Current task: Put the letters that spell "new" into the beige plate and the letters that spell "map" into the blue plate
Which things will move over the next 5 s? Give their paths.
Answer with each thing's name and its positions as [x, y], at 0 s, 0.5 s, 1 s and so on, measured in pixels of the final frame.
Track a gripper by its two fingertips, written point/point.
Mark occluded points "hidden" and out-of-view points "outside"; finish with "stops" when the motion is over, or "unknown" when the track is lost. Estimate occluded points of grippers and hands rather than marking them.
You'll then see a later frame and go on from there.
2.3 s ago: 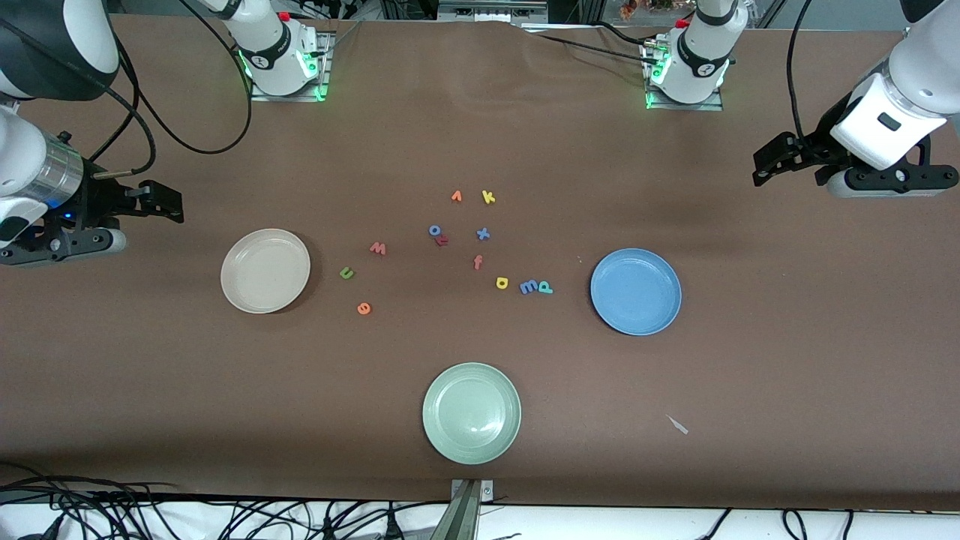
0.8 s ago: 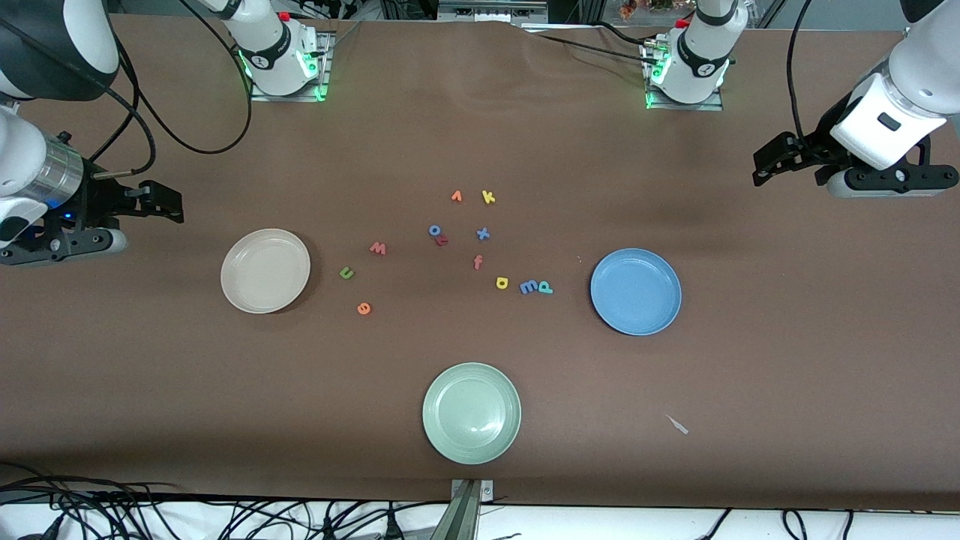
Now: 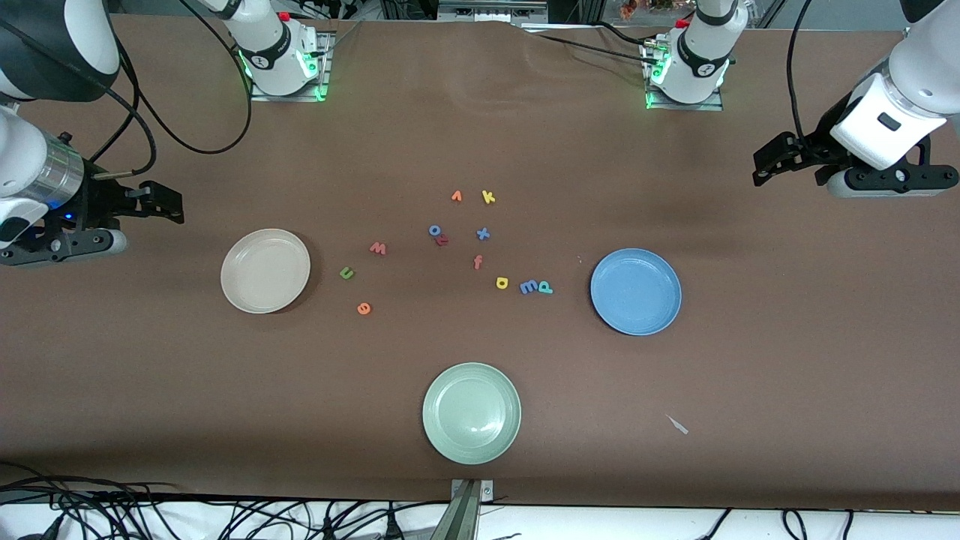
robot's left gripper: [754, 178]/[812, 177] [754, 178]/[812, 177] [754, 178]/[812, 177] [754, 178]/[812, 177] [754, 178]/[812, 177] [752, 181]/[809, 179] [683, 183]/[737, 189] [609, 195]/[655, 212] [560, 232]/[594, 260] [528, 257]/[551, 290] [517, 259]/[531, 293]
robot's right gripper: [123, 227]/[180, 218] [123, 227]/[181, 218] [123, 227]/[181, 218] [124, 227]/[181, 218] [123, 227]/[181, 218] [124, 227]/[181, 218] [156, 237]/[210, 228] [245, 250]/[293, 246] [309, 248]/[352, 251] [329, 259]/[367, 264] [325, 261]/[362, 266]

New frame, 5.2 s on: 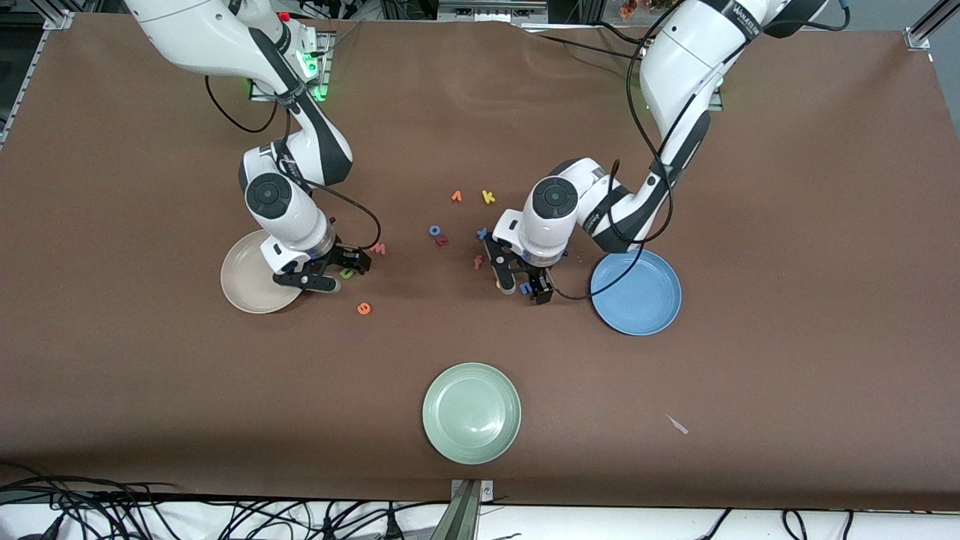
green letter n: [346, 273] [346, 273] [346, 273] [346, 273] [346, 273] hidden hidden hidden hidden hidden [288, 279]
blue letter m: [528, 287] [528, 287] [527, 292] [526, 296] [533, 293] [582, 293] hidden hidden hidden hidden [630, 294]
robot's left gripper: [522, 262]/[535, 295] [524, 271]/[533, 295] [525, 285]/[529, 295] [527, 292]/[531, 302] [529, 285]/[534, 296] [586, 286]/[592, 297] [649, 303]/[657, 312] [625, 287]/[641, 300] [602, 286]/[638, 310] [539, 269]/[577, 287] [511, 265]/[548, 280]
robot's right gripper: [324, 265]/[361, 270] [328, 268]/[364, 273] [332, 270]/[363, 274] [337, 272]/[359, 275] [343, 273]/[355, 274] [336, 274]/[347, 275] [296, 276]/[307, 275] [272, 270]/[291, 268] [289, 276]/[312, 275] [327, 294]/[351, 293] [356, 306]/[379, 305]

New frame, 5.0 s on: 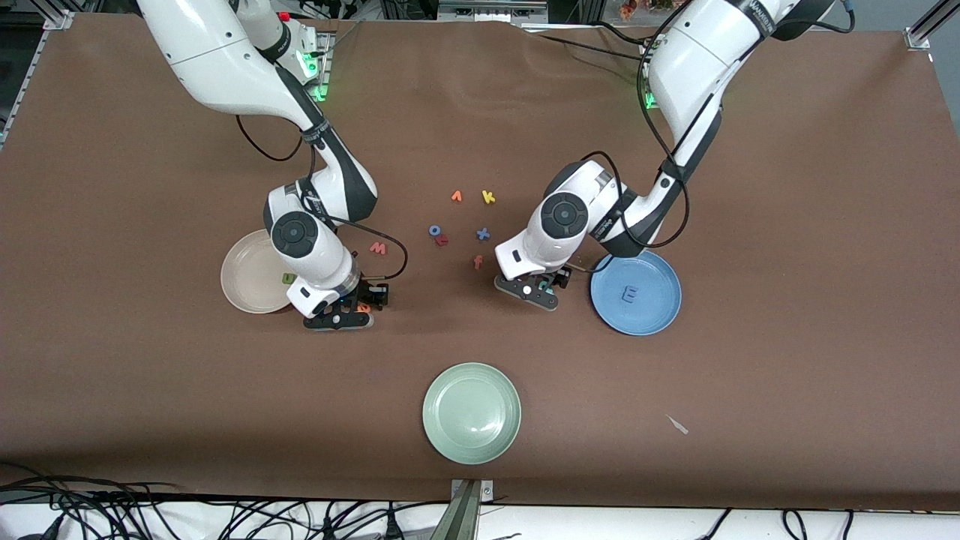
orange letter e: [365, 309] [365, 309] [365, 309] [365, 309] hidden hidden hidden hidden [266, 261] stops
teal letter p: [545, 288] hidden hidden hidden hidden hidden hidden hidden hidden hidden [615, 297]
robot's left gripper: [511, 265]/[548, 280] [527, 277]/[562, 292] [531, 281]/[564, 295] [532, 283]/[561, 295] [538, 288]/[551, 293] [542, 290]/[555, 296] [603, 303]/[617, 312] [613, 293]/[629, 303] [586, 285]/[623, 305] [562, 282]/[602, 295] [534, 271]/[573, 281]
robot's right gripper: [356, 307]/[379, 305] [353, 309]/[376, 308] [353, 310]/[376, 309] [357, 311]/[371, 310] [341, 309]/[355, 308] [274, 292]/[289, 289] [253, 262]/[268, 259] [256, 259]/[281, 255] [332, 243]/[357, 243] [363, 242]/[387, 243] [367, 246]/[390, 248]

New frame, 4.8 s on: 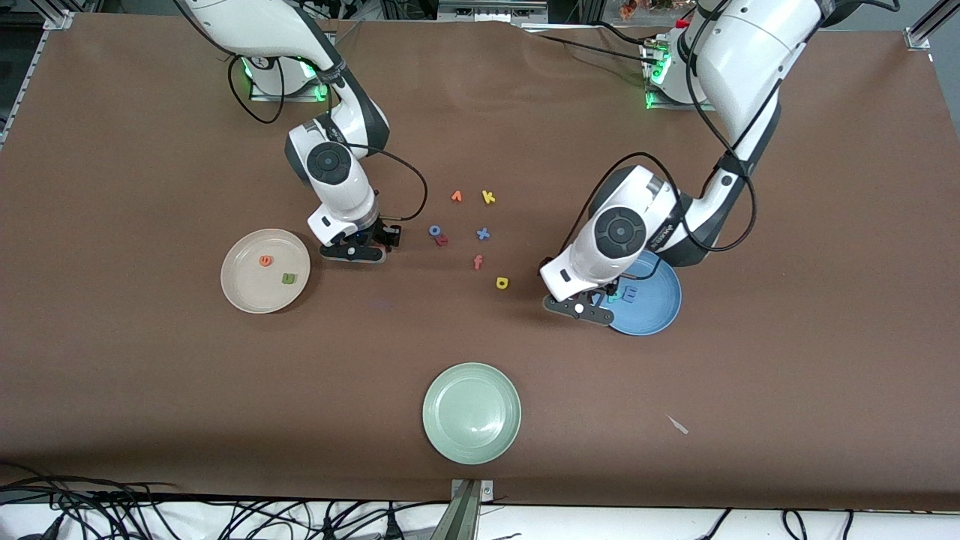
yellow letter a: [502, 283] hidden hidden hidden hidden hidden hidden hidden hidden hidden [655, 293]
robot's left gripper: [551, 278]/[591, 288] [504, 264]/[543, 272] [490, 274]/[527, 282] [486, 273]/[514, 280] [497, 281]/[507, 284] [517, 291]/[528, 294] [585, 302]/[597, 307] [643, 298]/[654, 304] [648, 282]/[666, 292] [645, 274]/[685, 294] [689, 257]/[741, 277]
robot's right gripper: [365, 245]/[389, 247] [369, 247]/[392, 249] [369, 247]/[391, 250] [370, 249]/[386, 251] [350, 259]/[366, 259] [283, 259]/[300, 257] [270, 247]/[287, 244] [264, 249]/[293, 244] [263, 251]/[293, 247] [250, 237]/[288, 233] [204, 220]/[253, 214]

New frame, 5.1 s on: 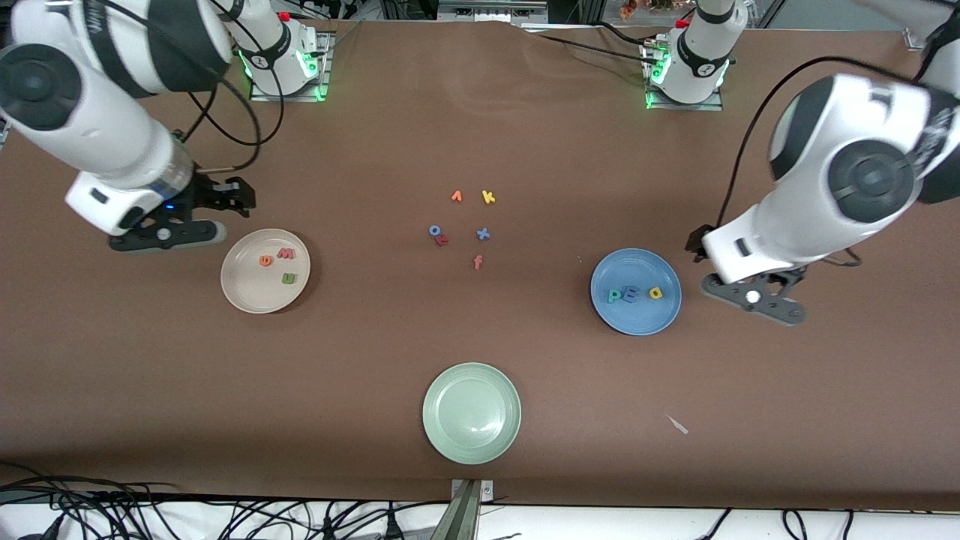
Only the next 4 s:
robot's left gripper: [699, 255]/[754, 275] [776, 229]/[840, 241] [771, 210]/[831, 216] [771, 201]/[830, 205] stops
robot's right gripper: [192, 218]/[243, 212] [146, 213]/[203, 207] [151, 208]/[207, 201] [138, 198]/[193, 193] stops

